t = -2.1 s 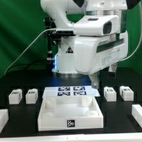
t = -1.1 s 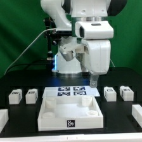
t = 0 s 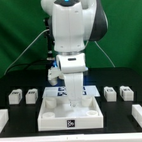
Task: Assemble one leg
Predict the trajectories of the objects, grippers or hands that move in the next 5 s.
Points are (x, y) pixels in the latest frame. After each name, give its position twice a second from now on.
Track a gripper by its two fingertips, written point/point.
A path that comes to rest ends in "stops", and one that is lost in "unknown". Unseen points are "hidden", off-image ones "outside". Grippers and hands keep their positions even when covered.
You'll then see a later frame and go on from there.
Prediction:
white square tabletop: (70, 112) (72, 114) (73, 116) (77, 116) (90, 118) (106, 121) (111, 121) stops
gripper: (73, 106)/(71, 97) (72, 104)/(71, 99) (71, 102)/(71, 101) (71, 102)/(71, 101) (92, 105)/(92, 104) (101, 108)/(101, 108) (106, 108)/(106, 107) (107, 112)/(104, 104) (107, 114)/(103, 103) (106, 112)/(103, 101) (116, 100)/(125, 93)

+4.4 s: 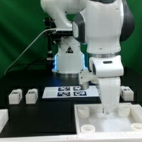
white table leg with tags: (127, 93) (127, 93) (127, 93) (127, 93) (127, 93) (127, 93) (127, 93) (127, 93) (128, 93) (131, 90) (133, 85)
gripper: (106, 113)/(103, 103) (115, 101)/(120, 93) (118, 99)/(134, 93) (127, 95)/outside (123, 92)/outside (123, 93)/outside (122, 93)/(141, 94) (121, 94)/(139, 95) (124, 94)/(136, 95) (126, 94)/(134, 95) (126, 95)/(135, 95)

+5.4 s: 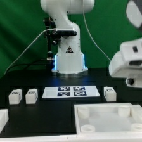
white table leg with tags: (135, 81) (136, 79) (138, 77) (140, 74) (141, 74) (141, 74) (141, 89) (140, 99) (138, 106) (139, 109) (139, 110)
gripper: (132, 84)/(141, 84) (137, 75)/outside outside (138, 71)/outside (136, 73)/outside (140, 69)/outside (141, 81)/outside (138, 93)/outside (134, 100)/outside (136, 102)/outside (135, 105)/outside

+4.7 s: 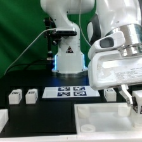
gripper: (136, 105)/outside (134, 104)/outside (132, 106)/outside (132, 106)/outside (124, 108)/outside (124, 108)/outside (123, 107)/outside (127, 102)/outside (127, 108)/outside (132, 108)/outside (133, 107)/outside

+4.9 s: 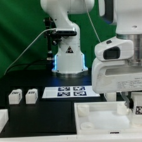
white table leg with tags: (137, 110) (137, 110) (138, 111) (139, 112) stops
gripper: (133, 107)/outside (132, 108)/outside (136, 107)/outside (140, 107)/outside (131, 106)/outside (123, 111)/outside (131, 110)/outside (134, 109)/outside (138, 109)/outside (135, 107)/outside (129, 109)/outside

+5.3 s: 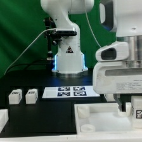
gripper: (127, 111)/outside (135, 111)/outside (136, 111)/outside (141, 111)/outside (133, 109)/outside (127, 112)/outside (126, 113)/outside (133, 111)/outside (133, 110)/outside (138, 109)/(140, 114) (140, 109)/(140, 114)

